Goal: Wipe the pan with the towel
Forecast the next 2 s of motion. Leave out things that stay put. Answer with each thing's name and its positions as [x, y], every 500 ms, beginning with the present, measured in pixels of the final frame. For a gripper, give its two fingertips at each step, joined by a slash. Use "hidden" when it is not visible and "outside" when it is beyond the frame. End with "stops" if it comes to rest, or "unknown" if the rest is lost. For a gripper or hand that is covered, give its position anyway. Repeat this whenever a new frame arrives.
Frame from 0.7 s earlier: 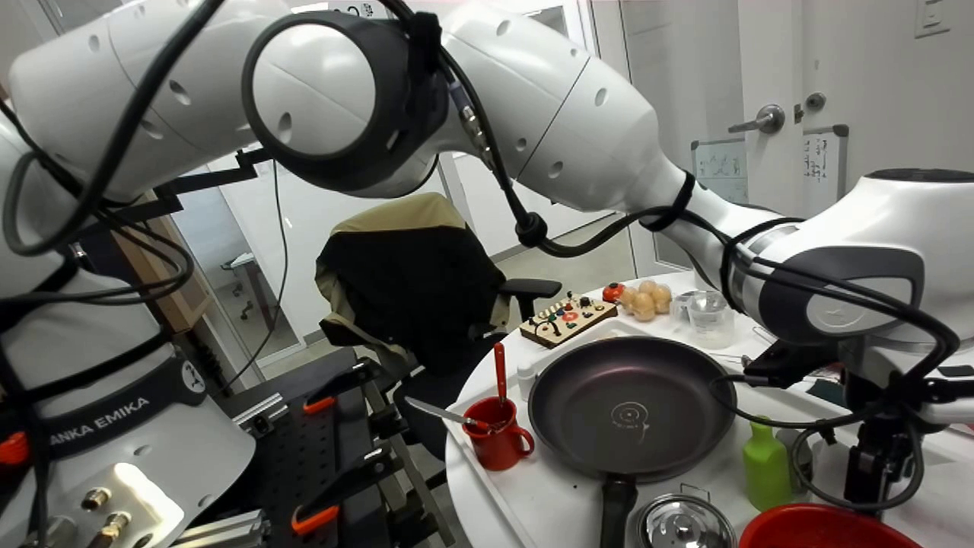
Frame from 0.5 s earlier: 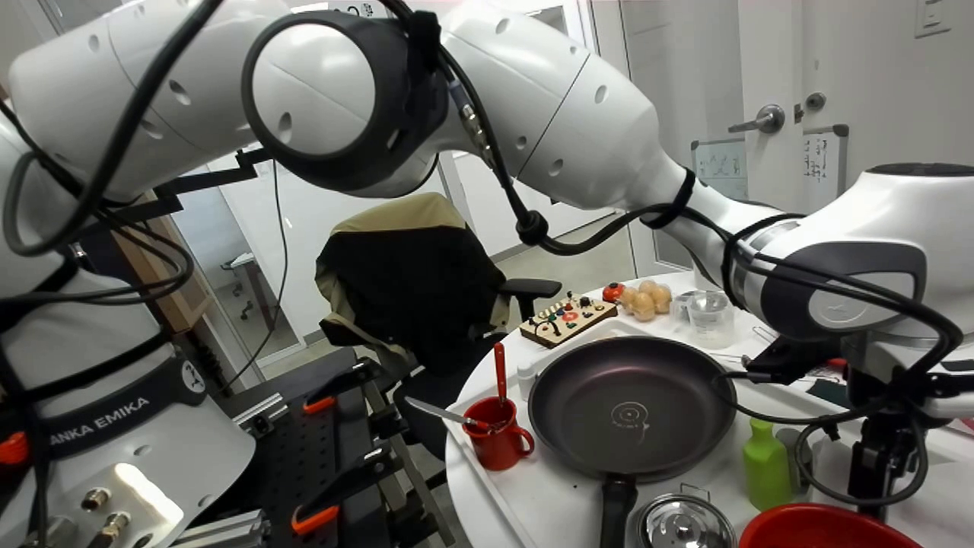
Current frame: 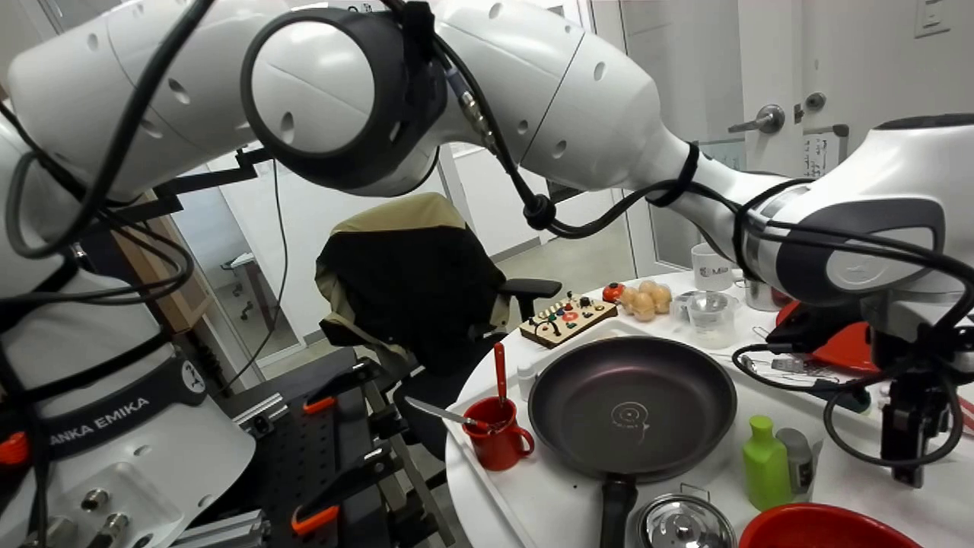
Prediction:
gripper: [909, 487]/[933, 436] [924, 385]/[920, 333] [844, 298]/[816, 260] [774, 293]/[733, 263] [723, 319]/[681, 289]

